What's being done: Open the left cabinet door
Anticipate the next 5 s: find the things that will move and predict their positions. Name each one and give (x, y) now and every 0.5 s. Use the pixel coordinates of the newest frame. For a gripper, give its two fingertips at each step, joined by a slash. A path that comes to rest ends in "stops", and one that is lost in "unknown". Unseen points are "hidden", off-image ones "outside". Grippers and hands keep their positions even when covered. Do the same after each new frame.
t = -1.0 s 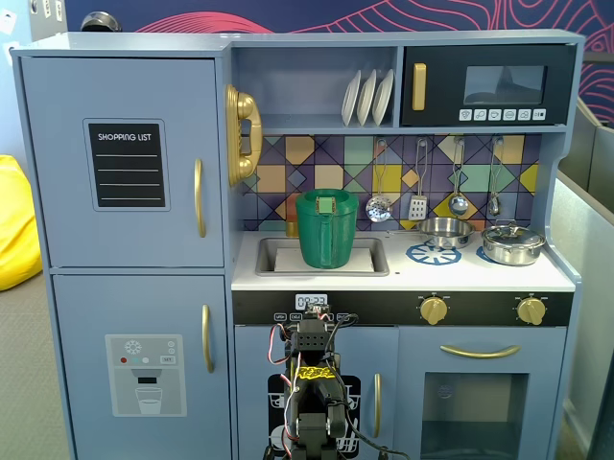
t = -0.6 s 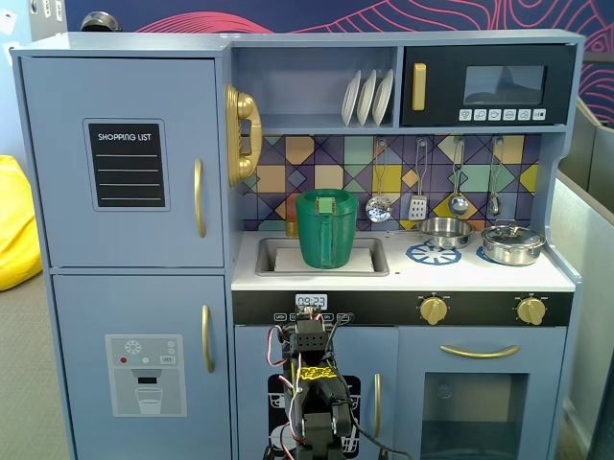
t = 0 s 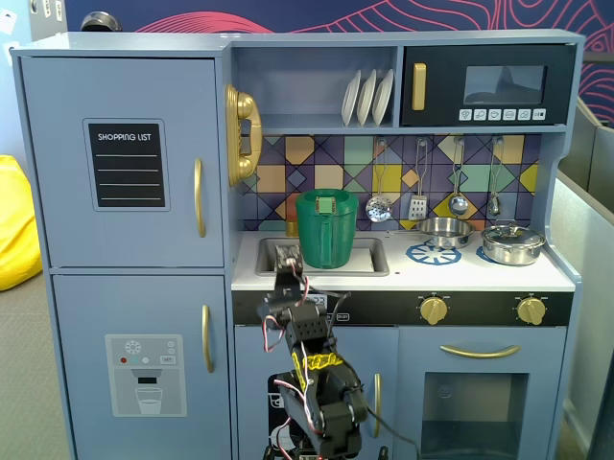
blue cabinet door with shopping list and gold handle: (127, 164) (127, 164) (127, 164) (124, 166) (122, 168) (120, 171) (119, 171) (119, 171) (117, 172) (102, 177) (91, 180)
gripper: (281, 308)/(274, 309) (252, 242)/(238, 246) (225, 207)/(201, 213) (217, 207)/(192, 214) (192, 205)/(171, 214) (168, 214)/(152, 226) (191, 217)/(176, 228) (243, 209)/(226, 216) (223, 214)/(209, 221) (181, 223)/(161, 236) (187, 231)/(169, 243)

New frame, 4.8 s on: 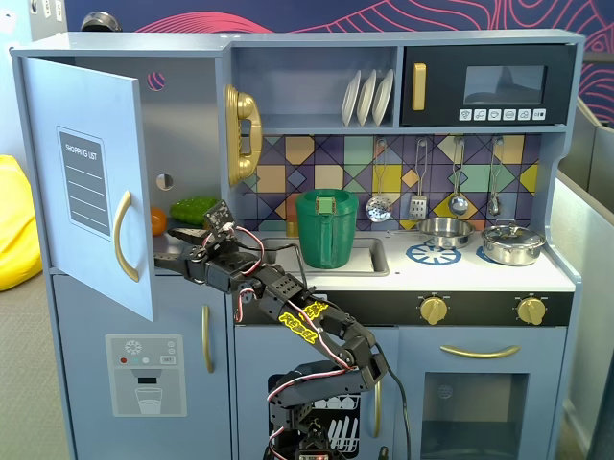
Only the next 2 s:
gripper: (165, 231)/(147, 245) (267, 262)/(246, 266) (314, 359)/(310, 359) (322, 409)/(321, 409) (322, 411)/(321, 411)

